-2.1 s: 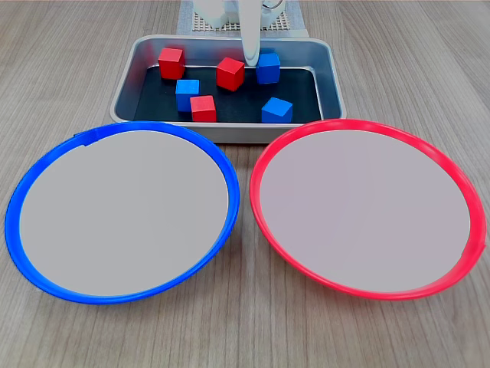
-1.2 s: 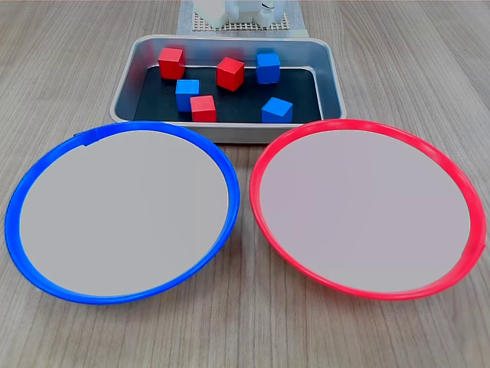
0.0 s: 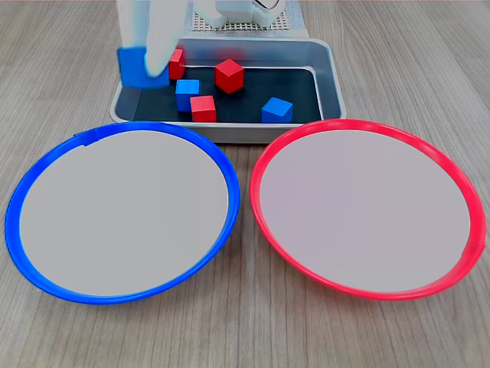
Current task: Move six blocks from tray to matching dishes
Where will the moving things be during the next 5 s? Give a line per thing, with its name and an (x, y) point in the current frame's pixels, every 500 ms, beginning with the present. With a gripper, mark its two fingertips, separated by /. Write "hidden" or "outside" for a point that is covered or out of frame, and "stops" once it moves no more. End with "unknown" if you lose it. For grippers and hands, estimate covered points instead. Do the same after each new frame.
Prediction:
blue block: (143, 67) (144, 133) (144, 200) (145, 240) stops
blue block: (277, 112) (277, 112) (277, 112) (277, 112) (277, 112) (277, 112) (277, 112) (277, 112) (250, 78) (211, 79) (145, 195)
red block: (203, 110) (203, 110) (203, 110) (199, 111) (250, 98) (341, 124) (351, 243) stops
white robot gripper: (136, 65)/(155, 75) (154, 82)/(185, 91) (172, 99)/(214, 107) (181, 111)/(222, 117) (235, 95)/(270, 104) (306, 66)/(340, 75) (275, 55)/(289, 58) (250, 91)/(293, 105) (232, 64)/(267, 79) (200, 68)/(220, 83) (134, 148)/(119, 162)

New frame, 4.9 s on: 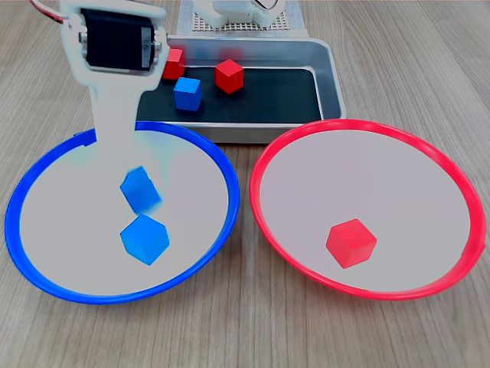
blue block: (140, 190) (162, 214) (162, 214) (162, 214) (162, 214) (162, 214) (165, 214) (171, 214) (175, 215) (179, 217) (181, 218)
blue block: (188, 94) (188, 94) (188, 94) (188, 94) (189, 94) (181, 84) (150, 123) (123, 207) (123, 211) (123, 215) (123, 216)
white robot gripper: (135, 170)/(116, 186) (133, 61)/(130, 64) (153, 63)/(149, 71) (173, 65)/(168, 78) (189, 70)/(183, 89) (183, 75)/(172, 95) (151, 105)/(130, 133) (132, 151)/(110, 184) (166, 114)/(163, 141) (199, 77)/(217, 98) (214, 55)/(240, 74)

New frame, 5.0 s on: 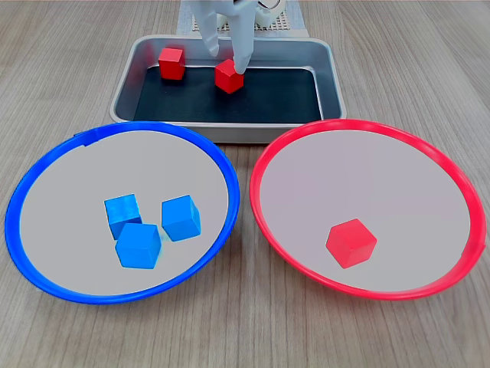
red block: (351, 243) (351, 243) (351, 243) (353, 244) (355, 245) (356, 246) (356, 246) (356, 246) (357, 249) stops
red block: (229, 77) (226, 74) (303, 115) (319, 151) (335, 187) (348, 215) (348, 215) (348, 215) (341, 221) stops
red block: (171, 64) (171, 64) (171, 64) (171, 64) (171, 64) (171, 64) (171, 64) (245, 66) (340, 180) (377, 225) (377, 225)
white robot gripper: (214, 55)/(240, 74) (214, 73)/(235, 88) (291, 113)/(313, 138) (241, 91)/(270, 110) (190, 68)/(226, 82) (147, 50)/(188, 58) (157, 61)/(194, 69) (228, 63)/(262, 76) (305, 107)/(342, 116) (270, 56)/(279, 59) (240, 57)/(239, 51)

